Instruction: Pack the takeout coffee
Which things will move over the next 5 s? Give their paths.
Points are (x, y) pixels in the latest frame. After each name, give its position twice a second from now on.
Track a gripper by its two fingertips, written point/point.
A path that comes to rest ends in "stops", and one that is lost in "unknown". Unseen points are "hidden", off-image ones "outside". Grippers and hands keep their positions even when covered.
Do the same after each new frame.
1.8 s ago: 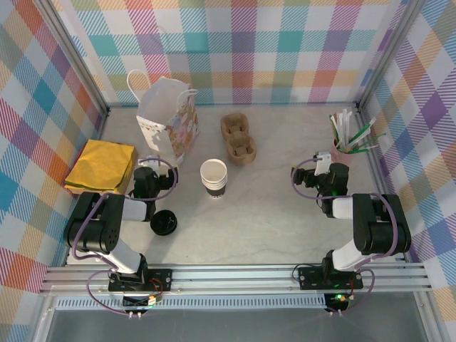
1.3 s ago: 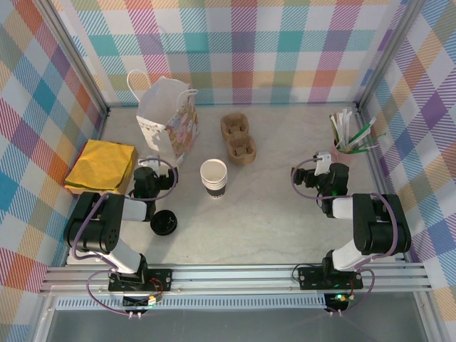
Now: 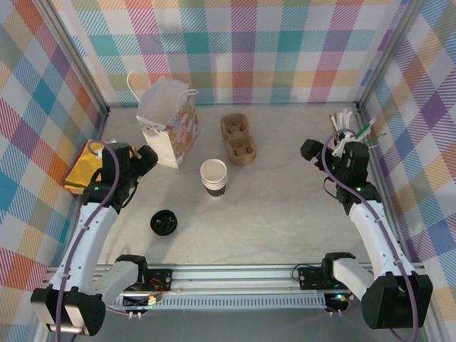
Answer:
black and white paper cup: (214, 175) (214, 175) (214, 175) (214, 175) (214, 174) (214, 170) (215, 158) (229, 159) (251, 187) (255, 203) (255, 203)
robot's left gripper: (129, 171)/(149, 154) (178, 163)/(197, 157) (195, 168)/(205, 167) (199, 170)/(206, 170) (202, 170)/(203, 170) (201, 165)/(202, 165) (199, 156)/(199, 156) (215, 153)/(215, 153) (238, 184)/(238, 184) (243, 195)/(244, 195) (242, 198)/(247, 198)
robot's right gripper: (305, 144)/(324, 154) (267, 164)/(289, 167) (255, 174)/(280, 172) (255, 173)/(280, 172) (255, 174)/(280, 172) (255, 174)/(280, 172) (255, 174)/(280, 172) (261, 174)/(287, 173) (281, 185)/(308, 184) (279, 191)/(305, 190) (277, 191)/(303, 190)

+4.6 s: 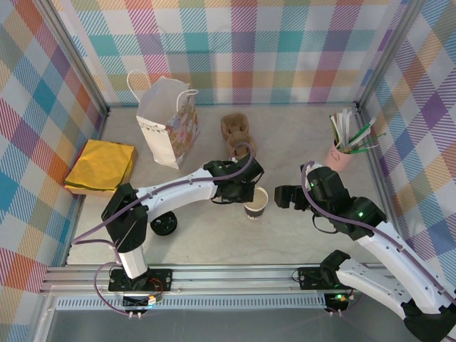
black plastic lid: (164, 222) (164, 222) (164, 222) (164, 222) (164, 222) (164, 222) (164, 222) (164, 222) (163, 221) (165, 204) (198, 179)
robot's left gripper: (243, 196)/(244, 196) (240, 198)/(248, 198) (207, 180)/(236, 179) (153, 196)/(182, 187) (143, 211)/(161, 203) (150, 217)/(163, 211) (144, 230)/(154, 224) (149, 232)/(156, 227) (152, 229)/(152, 229) (153, 214)/(153, 214) (182, 183)/(183, 183)
robot's right gripper: (278, 191)/(304, 190) (276, 192)/(302, 190) (265, 193)/(289, 191) (248, 191)/(271, 185) (234, 198)/(256, 189) (232, 198)/(255, 189) (233, 197)/(256, 188) (235, 197)/(257, 188) (235, 197)/(257, 188) (234, 197)/(257, 187) (235, 190)/(259, 182)

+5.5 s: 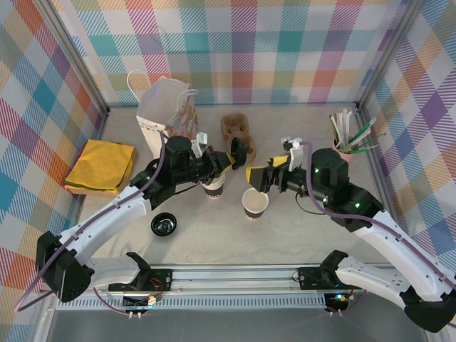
black plastic lid: (239, 153) (246, 150) (253, 147) (256, 146) (256, 147) (257, 148) (262, 151) (265, 163) (263, 177) (260, 192) (258, 197)
robot's left gripper: (234, 162)/(234, 162) (249, 152)/(249, 151) (256, 153)/(256, 153) (256, 154)/(256, 154) (257, 155)/(257, 155) (257, 156)/(257, 155) (243, 160)/(249, 148) (210, 170)/(226, 160) (193, 176)/(213, 170) (178, 181)/(201, 176) (174, 184)/(198, 179)
robot's right gripper: (248, 169)/(267, 161) (256, 147)/(265, 148) (260, 141)/(265, 148) (258, 139)/(261, 149) (258, 141)/(260, 150) (258, 142)/(260, 150) (261, 147)/(266, 155) (266, 157)/(279, 162) (248, 181)/(267, 179) (249, 198)/(268, 190) (247, 198)/(266, 189)

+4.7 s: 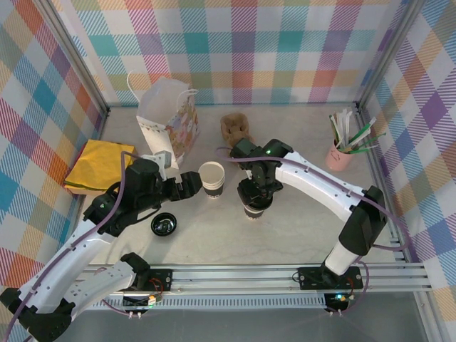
robot's left gripper: (175, 183)/(198, 178) (174, 184)/(198, 179) (174, 184)/(197, 179) (174, 184)/(197, 179) (174, 184)/(198, 179) (175, 184)/(198, 179) (185, 187)/(208, 181) (220, 199)/(238, 196) (233, 198)/(248, 196) (236, 199)/(249, 197) (237, 199)/(249, 197)
robot's right gripper: (249, 199)/(267, 190) (247, 199)/(266, 191) (246, 201)/(265, 193) (245, 201)/(265, 193) (246, 203)/(265, 195) (244, 203)/(266, 194) (244, 195)/(268, 187) (269, 196)/(282, 198) (269, 196)/(277, 199) (267, 197)/(274, 200) (264, 197)/(271, 200)

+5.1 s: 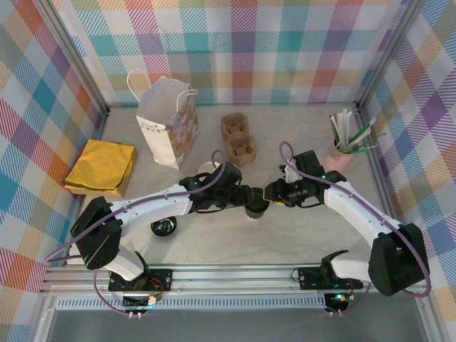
robot's right gripper: (264, 197)/(271, 200) (264, 198)/(272, 201) (264, 198)/(272, 201) (262, 194)/(271, 197) (261, 193)/(269, 197) (261, 194)/(270, 197) (261, 194)/(273, 198) (260, 202)/(272, 206) (258, 207)/(270, 210) (258, 206)/(269, 209) (258, 199)/(273, 201)

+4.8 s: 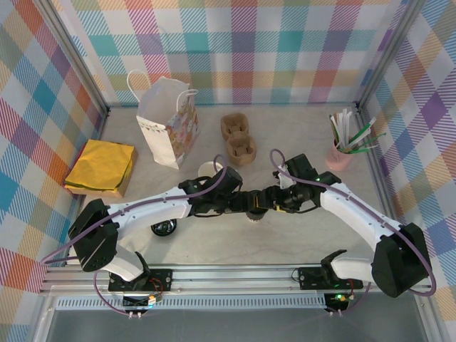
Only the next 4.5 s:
robot's left gripper: (234, 205)/(250, 204) (223, 194)/(248, 192) (185, 173)/(212, 168) (157, 159)/(183, 150) (165, 144)/(187, 133) (184, 147)/(205, 138) (197, 148)/(217, 140) stops
robot's right gripper: (259, 205)/(272, 208) (261, 192)/(277, 194) (257, 187)/(280, 187) (253, 181)/(277, 179) (250, 163)/(261, 164) (252, 149)/(259, 151) (250, 149)/(256, 152) (247, 145)/(252, 148) (248, 145)/(250, 147) (245, 144)/(247, 146)

